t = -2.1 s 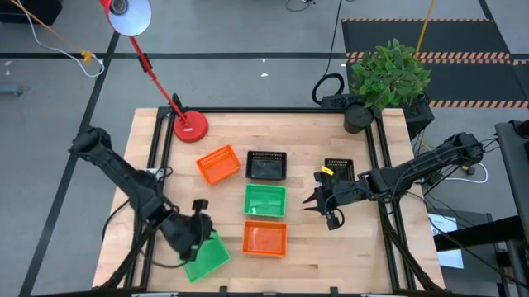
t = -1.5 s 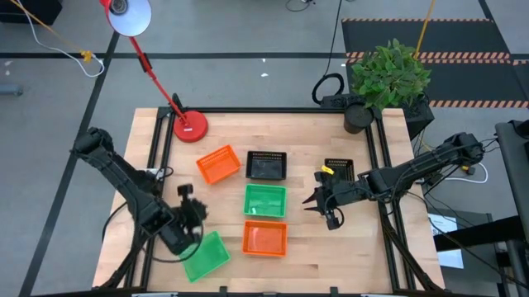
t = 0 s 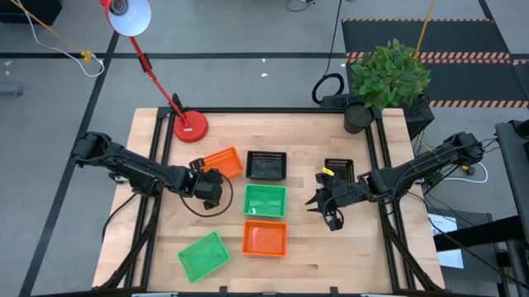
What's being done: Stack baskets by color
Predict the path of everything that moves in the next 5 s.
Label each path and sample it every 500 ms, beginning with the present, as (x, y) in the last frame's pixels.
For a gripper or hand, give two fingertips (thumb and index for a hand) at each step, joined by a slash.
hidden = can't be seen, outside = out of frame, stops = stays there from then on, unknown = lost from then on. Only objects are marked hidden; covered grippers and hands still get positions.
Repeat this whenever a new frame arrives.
orange plastic basket: (221, 166) (220, 172) (234, 187) (249, 211) (260, 238) stops
robot's left gripper: (215, 181)/(215, 182) (211, 186)/(211, 186) (221, 202)/(221, 202) (234, 227)/(234, 227) (244, 256)/(244, 257) (250, 255)/(250, 255) (254, 251)/(254, 251) (250, 248)/(250, 251) (250, 246)/(250, 255) (252, 235)/(252, 245) (254, 228)/(254, 238)
robot's right gripper: (306, 209)/(305, 204) (306, 209)/(305, 204) (306, 209)/(305, 204) (308, 206)/(307, 201) (311, 207)/(311, 202) (313, 210)/(313, 205) (313, 209)/(313, 204) (314, 209)/(314, 204) (318, 205)/(318, 201) (331, 200)/(332, 192) (338, 198)/(339, 193)

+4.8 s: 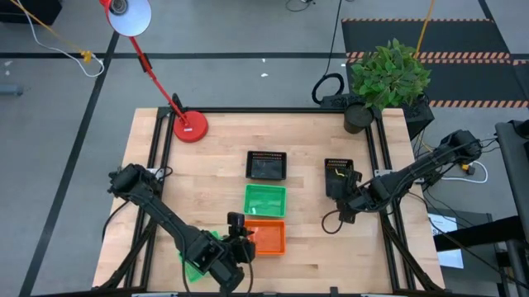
black plastic basket: (340, 177) (340, 179) (329, 175) (309, 168) (297, 163) (286, 159) (276, 154) (273, 157) (269, 160) (267, 161) (266, 163)
robot's left gripper: (254, 231)/(254, 241) (252, 225)/(252, 234) (243, 215)/(244, 225) (234, 208)/(236, 217) (234, 208)/(235, 217) (234, 208)/(235, 217) (233, 209)/(235, 219) (232, 216)/(233, 225) (229, 221)/(230, 230) stops
robot's right gripper: (336, 200)/(337, 193) (337, 198)/(337, 198) (329, 199)/(329, 199) (316, 188)/(316, 188) (311, 177)/(311, 177) (309, 169)/(309, 169) (296, 165)/(296, 165) (289, 161)/(289, 161) (286, 161)/(286, 161) stops

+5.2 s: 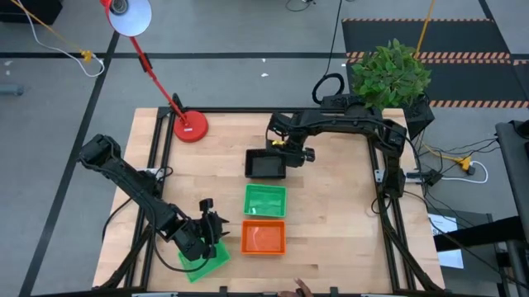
human hand: (277, 294)/(295, 280) (293, 295)/(298, 289) (293, 295)/(295, 291) outside outside outside outside outside outside outside outside
robot's left gripper: (229, 222)/(229, 232) (229, 222)/(229, 232) (229, 222)/(229, 232) (229, 221)/(230, 230) (230, 219)/(231, 229) (230, 219)/(231, 228) (230, 219)/(230, 229) (226, 235)/(225, 245) (199, 262)/(196, 272) (186, 262)/(184, 272) (186, 251)/(185, 261)
robot's right gripper: (283, 164)/(281, 163) (282, 165)/(277, 164) (283, 165)/(276, 163) (283, 171)/(277, 166) (274, 186)/(272, 184) (274, 181)/(274, 180) (277, 179)/(277, 179) (284, 179)/(284, 179) (290, 204)/(290, 204) (296, 217)/(296, 217) (296, 217)/(296, 217)

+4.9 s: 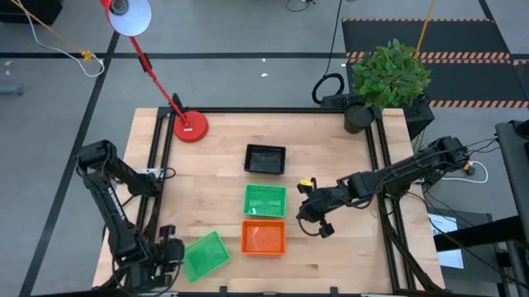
green plastic basket: (204, 257) (204, 257) (202, 257) (203, 248) (210, 234) (221, 221) (231, 208) (236, 208) (240, 209) (250, 205) (257, 200)
robot's left gripper: (183, 254)/(183, 263) (190, 242)/(192, 251) (190, 242)/(192, 248) (189, 240)/(189, 240) (199, 210)/(199, 210) (212, 195)/(212, 195) (221, 192)/(221, 193) (228, 192)/(228, 192) (230, 192)/(230, 192) (239, 195)/(239, 196) (252, 178)/(252, 178)
robot's right gripper: (296, 217)/(296, 217) (295, 218)/(295, 217) (297, 217)/(297, 217) (298, 217)/(298, 217) (302, 216)/(302, 215) (291, 208)/(291, 208) (287, 211)/(287, 211) (282, 205)/(282, 205) (281, 199)/(281, 199) (283, 201)/(283, 201) (298, 197)/(298, 197)

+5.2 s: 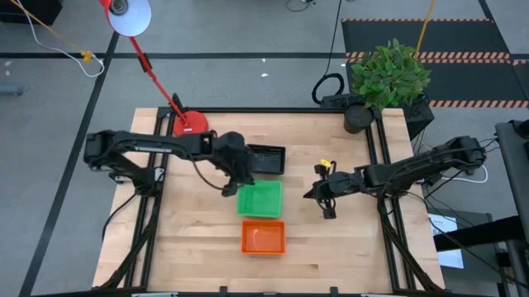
robot's left gripper: (254, 183)/(253, 184) (253, 181)/(253, 183) (255, 182)/(254, 184) (251, 179)/(250, 185) (236, 204)/(236, 204) (239, 206)/(239, 207) (241, 201)/(241, 202) (241, 198)/(241, 199) (233, 188)/(233, 188) (223, 185)/(223, 185) (215, 187)/(215, 187)
robot's right gripper: (303, 196)/(303, 196) (304, 196)/(304, 196) (304, 197)/(304, 197) (304, 198)/(304, 198) (304, 198)/(304, 198) (303, 198)/(303, 198) (303, 198)/(303, 198) (303, 202)/(303, 202) (310, 199)/(310, 199) (312, 198)/(312, 198) (322, 193)/(322, 193)

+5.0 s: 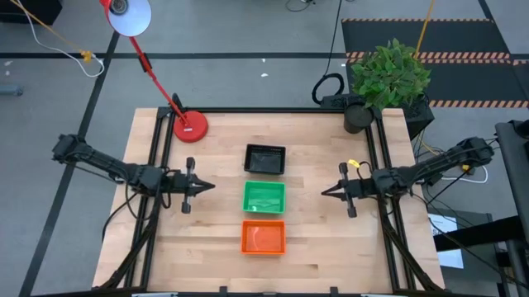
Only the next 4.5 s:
robot's left gripper: (215, 187)/(215, 187) (211, 186)/(211, 186) (209, 186)/(209, 186) (209, 185)/(209, 186) (209, 184)/(209, 184) (204, 183)/(204, 183) stops
robot's right gripper: (322, 193)/(322, 193) (328, 191)/(328, 191) (335, 190)/(335, 190) (334, 187)/(334, 187) (332, 176)/(332, 176) stops

